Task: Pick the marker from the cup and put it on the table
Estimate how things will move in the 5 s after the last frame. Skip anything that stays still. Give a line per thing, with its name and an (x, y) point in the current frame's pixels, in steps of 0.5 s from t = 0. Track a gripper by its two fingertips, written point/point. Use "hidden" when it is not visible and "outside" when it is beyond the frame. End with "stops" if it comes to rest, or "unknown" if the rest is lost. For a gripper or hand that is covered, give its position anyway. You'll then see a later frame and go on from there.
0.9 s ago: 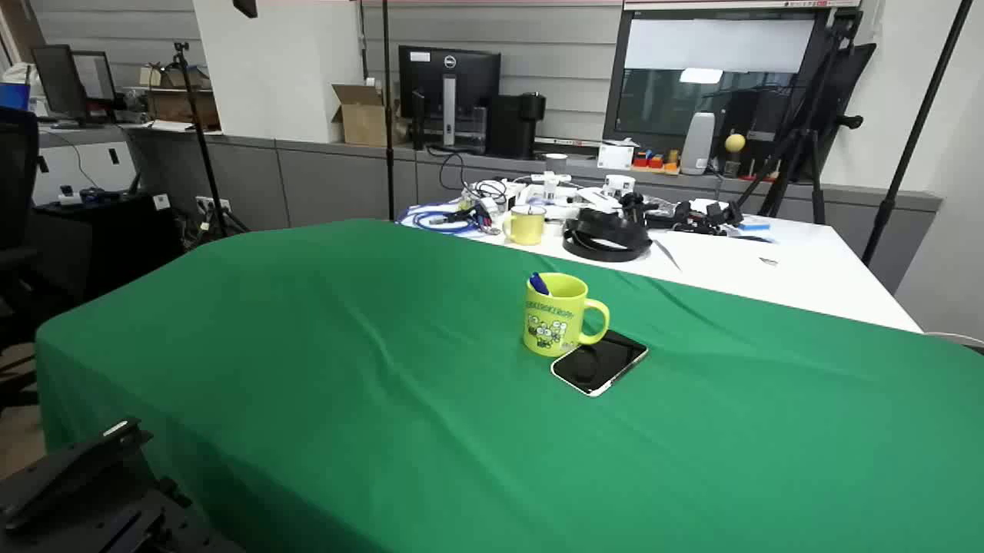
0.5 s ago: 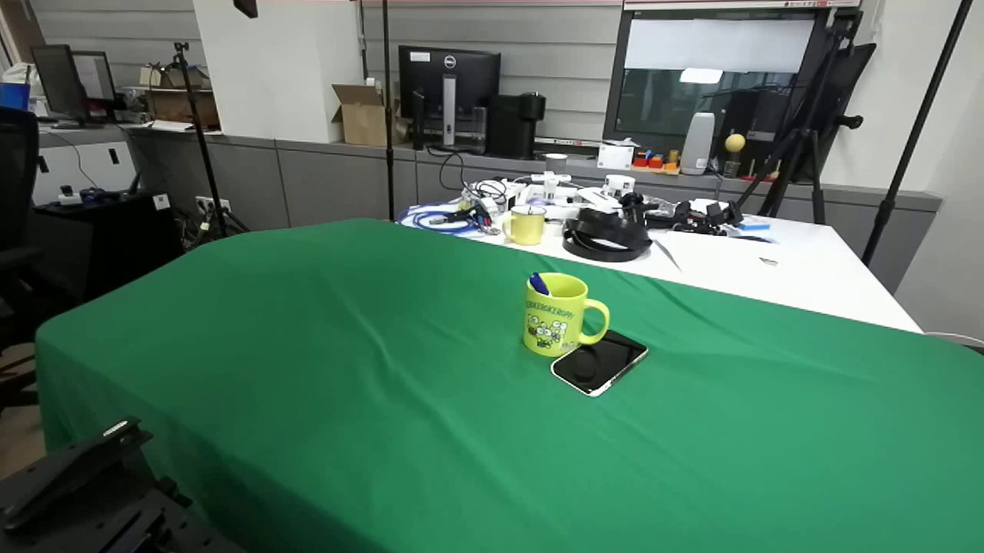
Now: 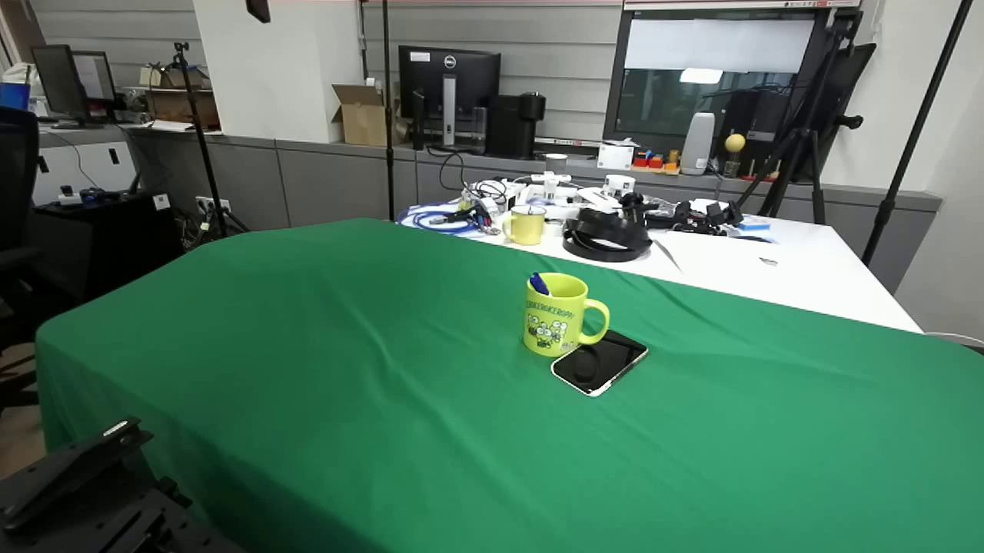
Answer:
gripper: outside/(266, 15) (444, 71)/(362, 85) (519, 122)/(440, 119) (540, 162)/(466, 147) (540, 158)/(465, 144) (527, 209)/(464, 189) (539, 271)/(489, 244) (556, 290)/(509, 261) (553, 298)/(510, 271) (540, 294)/(520, 282) (546, 268)/(536, 262)

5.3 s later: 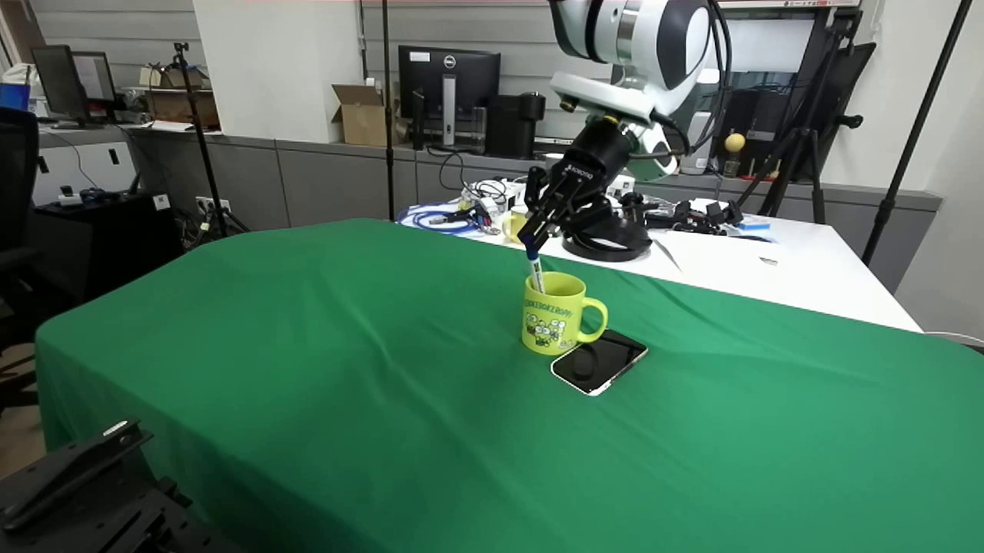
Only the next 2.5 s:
white marker with blue cap: (538, 276) (501, 212) (469, 215) (447, 260) (439, 281) (437, 287)
gripper: (532, 248)/(523, 242) (502, 189)/(492, 183) (472, 193)/(460, 189) (445, 262)/(435, 260) (446, 295)/(433, 293) (461, 259)/(420, 253)

